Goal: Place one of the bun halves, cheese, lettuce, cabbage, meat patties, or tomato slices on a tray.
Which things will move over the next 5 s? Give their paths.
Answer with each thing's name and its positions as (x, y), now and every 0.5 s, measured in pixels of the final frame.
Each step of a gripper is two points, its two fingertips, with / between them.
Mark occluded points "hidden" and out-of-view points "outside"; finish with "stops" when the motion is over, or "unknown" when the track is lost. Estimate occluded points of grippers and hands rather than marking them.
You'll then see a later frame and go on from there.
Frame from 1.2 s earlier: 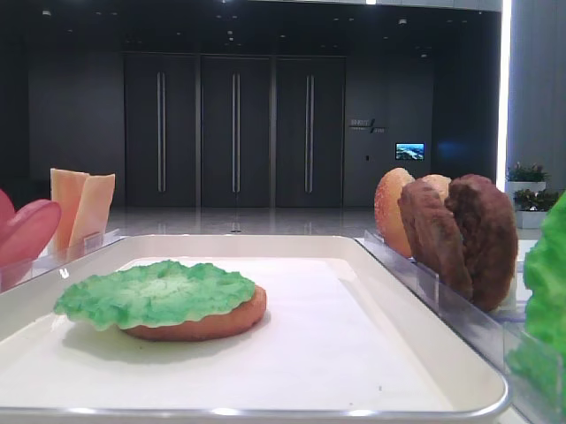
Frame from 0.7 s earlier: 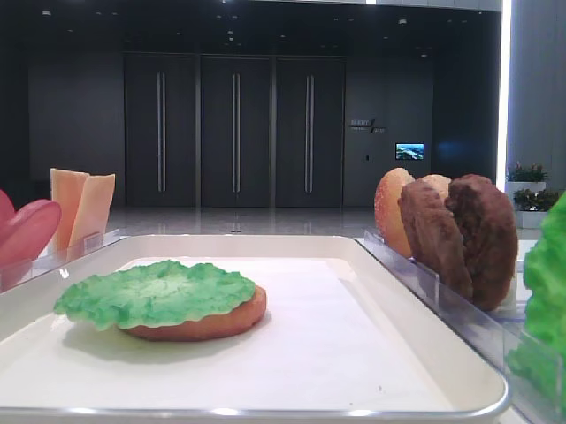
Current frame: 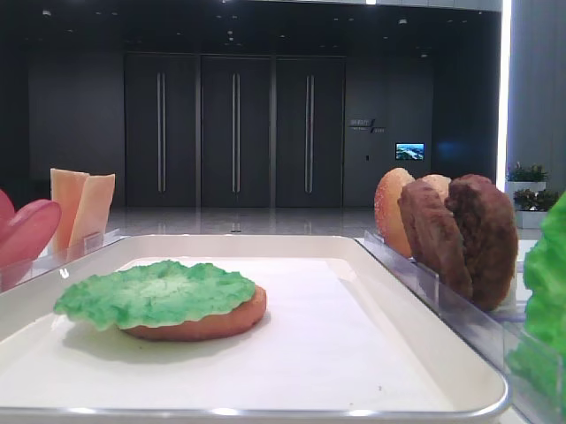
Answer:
red tomato slice: (21, 245) (21, 245) (21, 245) (21, 245) (21, 245) (21, 245) (20, 245) (35, 211) (89, 158) (167, 173) (190, 188)
robot's left gripper: outside outside outside outside (15, 132)/(90, 132) (33, 177)/(110, 176) (19, 229)/(83, 234) (33, 215)/(42, 217) (81, 137)/(90, 136) (184, 167)/(192, 161) (186, 156)/(191, 149)

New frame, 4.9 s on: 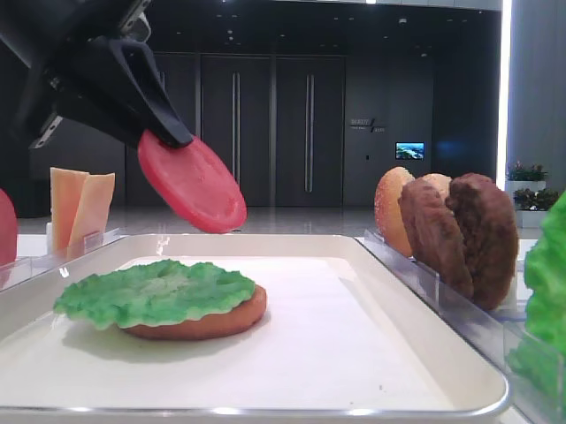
red tomato slice: (192, 181) (186, 210) (180, 225) (181, 236) (181, 250) (160, 282) stops
robot's left gripper: (184, 160)/(189, 153) (179, 194)/(185, 187) (173, 208)/(178, 202) (174, 208)/(179, 201) (173, 232)/(179, 225) (108, 253)/(150, 220) (50, 130)/(92, 123) outside outside stops

